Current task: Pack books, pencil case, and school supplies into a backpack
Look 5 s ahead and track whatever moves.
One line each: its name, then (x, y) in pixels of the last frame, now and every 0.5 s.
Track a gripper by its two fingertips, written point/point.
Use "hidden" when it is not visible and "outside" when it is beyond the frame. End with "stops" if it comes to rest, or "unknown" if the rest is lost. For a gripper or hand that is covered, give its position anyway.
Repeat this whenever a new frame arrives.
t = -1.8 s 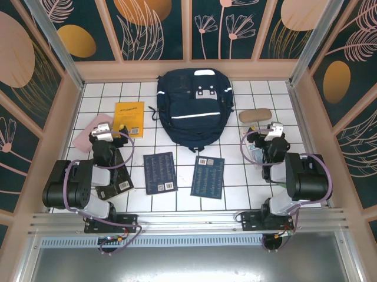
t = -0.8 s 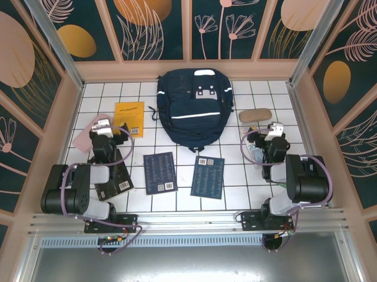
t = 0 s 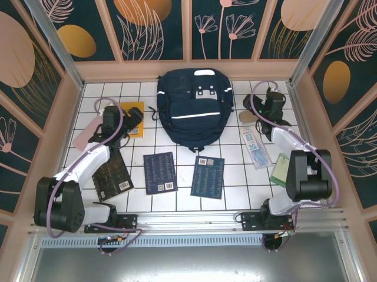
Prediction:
navy backpack: (194, 108) (194, 108) (193, 109) (183, 109) stops
left gripper: (134, 108)/(141, 118) (177, 119)/(180, 126) (173, 126)/(176, 130) (151, 118)/(153, 122) (159, 113)/(161, 119) (181, 120)/(182, 127) (201, 125)/(200, 135) (208, 126)/(205, 134) stops
right gripper: (244, 103)/(252, 96) (227, 106)/(230, 100) (219, 117)/(220, 113) (193, 130)/(194, 126) (208, 119)/(210, 114) (211, 121)/(213, 115) (215, 123)/(217, 115) (220, 126)/(224, 118) (217, 131)/(220, 123) (211, 133)/(212, 127) (209, 134)/(210, 129)

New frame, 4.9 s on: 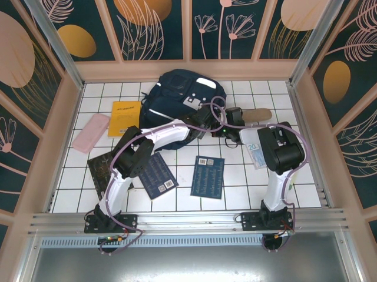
left gripper: (208, 127)/(206, 132) (200, 126)/(199, 131) (192, 125)/(191, 129) (186, 126)/(184, 133) (193, 133)/(192, 139) (201, 135)/(200, 141) (203, 134)/(203, 140) (203, 134)/(203, 139) (197, 136)/(196, 141) (183, 139)/(182, 144) (176, 140)/(176, 145)
right gripper: (210, 133)/(211, 129) (203, 136)/(204, 131) (196, 140)/(196, 134) (201, 134)/(204, 127) (209, 128)/(212, 121) (210, 128)/(214, 120) (210, 128)/(214, 121) (209, 129)/(212, 123) (208, 128)/(210, 123) (208, 123)/(210, 119) (211, 115)/(214, 110)

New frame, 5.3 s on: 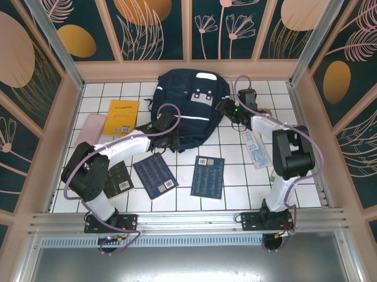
left gripper: (180, 139)/(179, 144) (185, 138)/(185, 142) (186, 138)/(186, 142) (186, 137)/(186, 141) (182, 136)/(182, 139) (173, 130)/(173, 133) (187, 133)/(187, 137) (198, 138)/(198, 141) (199, 138)/(199, 141) (194, 139)/(194, 142) (174, 129)/(174, 133)
right gripper: (216, 109)/(219, 102) (202, 130)/(206, 123) (201, 131)/(204, 125) (202, 132)/(204, 128) (210, 130)/(212, 127) (222, 123)/(223, 120) (228, 112)/(230, 108) (222, 115)/(226, 109) (209, 135)/(212, 129) (210, 136)/(212, 133) (216, 135)/(218, 132)

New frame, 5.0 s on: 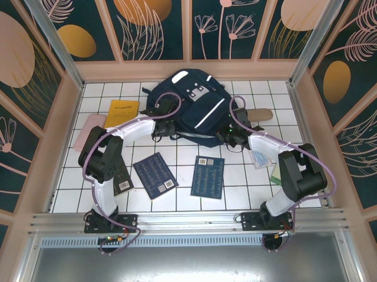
navy backpack: (190, 107) (183, 106) stops
teal blue book: (207, 177) (207, 177) (207, 177) (207, 177) (207, 176) (206, 173) (206, 169) (207, 164) (207, 160) stops
left gripper: (174, 129)/(174, 133) (170, 134)/(170, 137) (181, 133)/(181, 137) (185, 121)/(186, 131) (180, 124)/(181, 134) (180, 132)/(181, 141) (184, 140)/(184, 148) (188, 147)/(188, 155) (193, 155)/(192, 162) (198, 156)/(195, 163) (199, 155)/(197, 162)
right gripper: (216, 135)/(218, 132) (216, 124)/(218, 121) (221, 115)/(223, 112) (219, 115)/(223, 107) (210, 144)/(214, 135) (201, 165)/(204, 159) (204, 169)/(206, 163) (209, 168)/(211, 162) (215, 167)/(216, 161) stops

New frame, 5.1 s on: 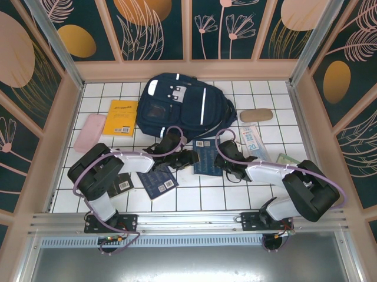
teal blue book: (207, 157) (209, 155) (213, 135) (213, 129) (214, 123) (219, 118) (240, 122) (247, 125) (248, 126) (247, 127) (237, 122)
left gripper: (199, 155)/(197, 162) (201, 156)/(200, 160) (205, 140)/(204, 143) (205, 134)/(203, 137) (204, 128)/(203, 132) (204, 122)/(203, 125) (205, 110)/(205, 116) (216, 106)/(215, 115) (220, 109)/(218, 116) (221, 113)/(219, 119) (217, 108)/(215, 113)
right gripper: (215, 164)/(217, 159) (214, 164)/(216, 159) (219, 142)/(221, 135) (221, 136)/(222, 130) (222, 129)/(222, 125) (227, 125)/(226, 122) (244, 128)/(243, 124) (250, 131)/(249, 127) (251, 132)/(249, 129) (250, 133)/(249, 129) (241, 128)/(239, 124)

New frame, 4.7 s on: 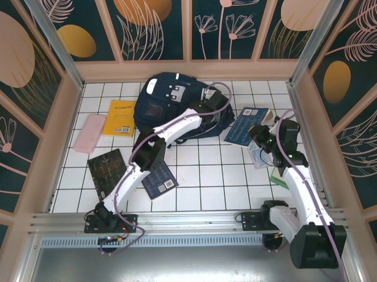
teal blue book: (247, 127) (230, 119) (213, 111) (197, 103) hidden hidden hidden hidden hidden hidden hidden
left gripper: (221, 115)/(219, 120) (214, 103)/(212, 108) (206, 91)/(205, 96) (198, 79)/(198, 83) (198, 77)/(198, 81) (199, 79)/(199, 83) (200, 88)/(200, 92) (202, 98)/(202, 103) (182, 105)/(182, 114) (161, 139)/(158, 148) (148, 170)/(144, 177)
right gripper: (250, 133)/(249, 129) (234, 125)/(233, 121) (219, 116)/(218, 113) (204, 108)/(203, 105) (193, 113)/(193, 109) (191, 116)/(191, 109) (206, 116)/(208, 109) (219, 120)/(223, 112) (201, 136)/(204, 128) (180, 151)/(182, 142) (163, 163)/(164, 155)

